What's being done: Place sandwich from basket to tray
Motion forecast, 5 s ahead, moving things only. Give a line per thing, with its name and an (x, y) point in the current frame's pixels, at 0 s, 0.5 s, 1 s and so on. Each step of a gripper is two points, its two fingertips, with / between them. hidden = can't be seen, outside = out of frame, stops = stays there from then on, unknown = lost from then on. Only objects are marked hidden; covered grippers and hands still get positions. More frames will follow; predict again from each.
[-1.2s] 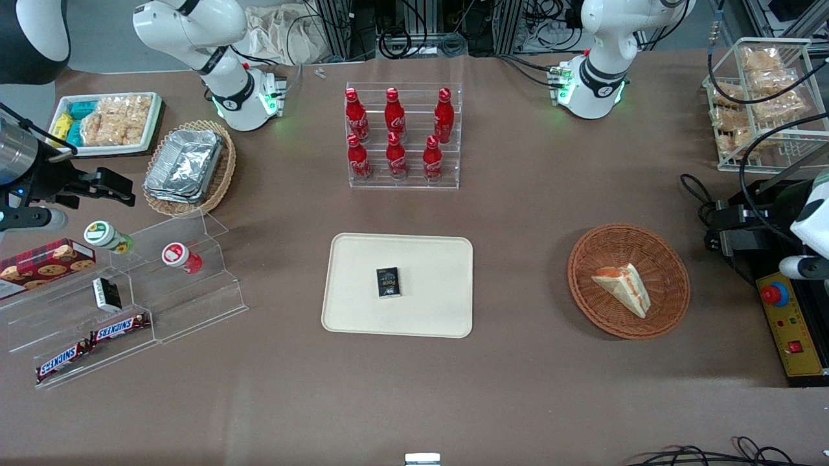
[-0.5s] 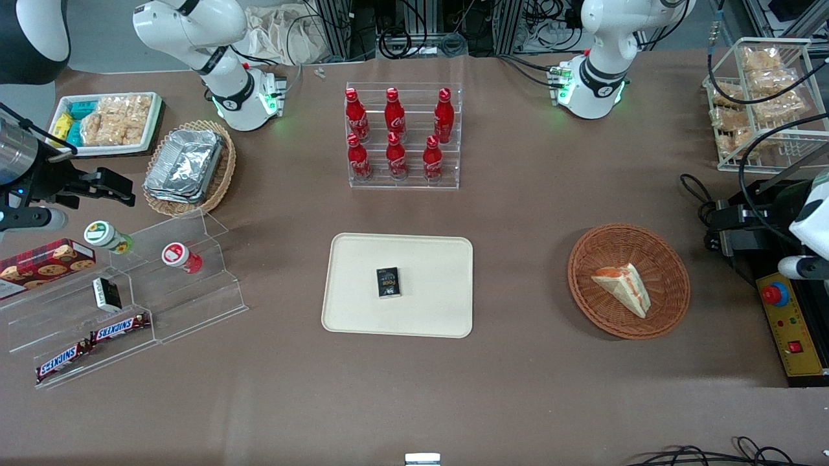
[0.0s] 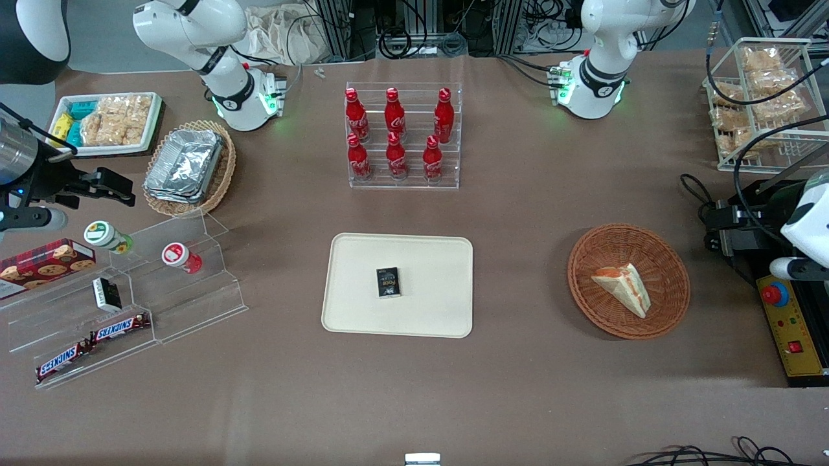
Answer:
triangular wrapped sandwich: (624, 287) (624, 287) (624, 287) (624, 287) (624, 287) (624, 286) (633, 272) (645, 254) (623, 249) (581, 253) (540, 256)
gripper: (708, 232)/(761, 232) (672, 239)/(721, 237) (630, 252)/(672, 248) (620, 276)/(652, 260) (615, 288)/(641, 267) (618, 291)/(636, 274) (632, 275)/(641, 267) (645, 250)/(651, 245) (652, 240)/(659, 236) (622, 235)/(630, 232) (543, 224)/(551, 224)

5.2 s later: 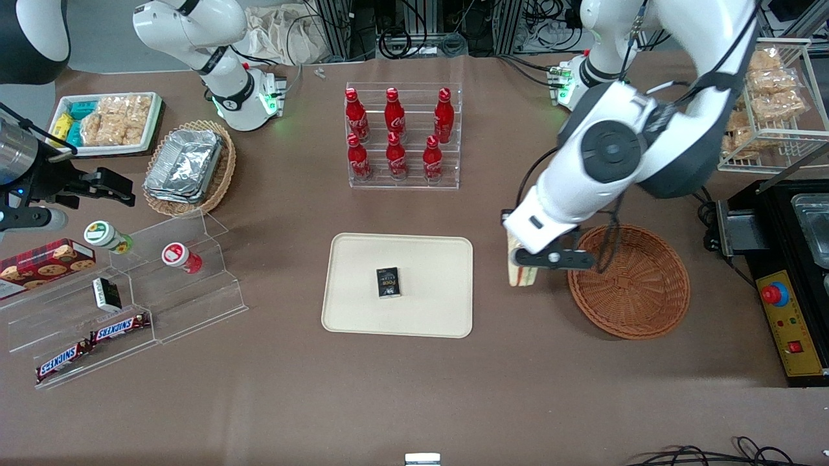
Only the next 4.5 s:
triangular wrapped sandwich: (522, 258) (484, 268) (459, 274) stops
gripper: (522, 236)/(530, 236) (474, 252)/(481, 253) (457, 263)/(463, 264) (450, 265)/(463, 266) (454, 262)/(491, 262) (544, 229)/(591, 232) (638, 210)/(690, 213) (676, 212)/(728, 210) (697, 215)/(749, 212) (694, 206)/(745, 203)

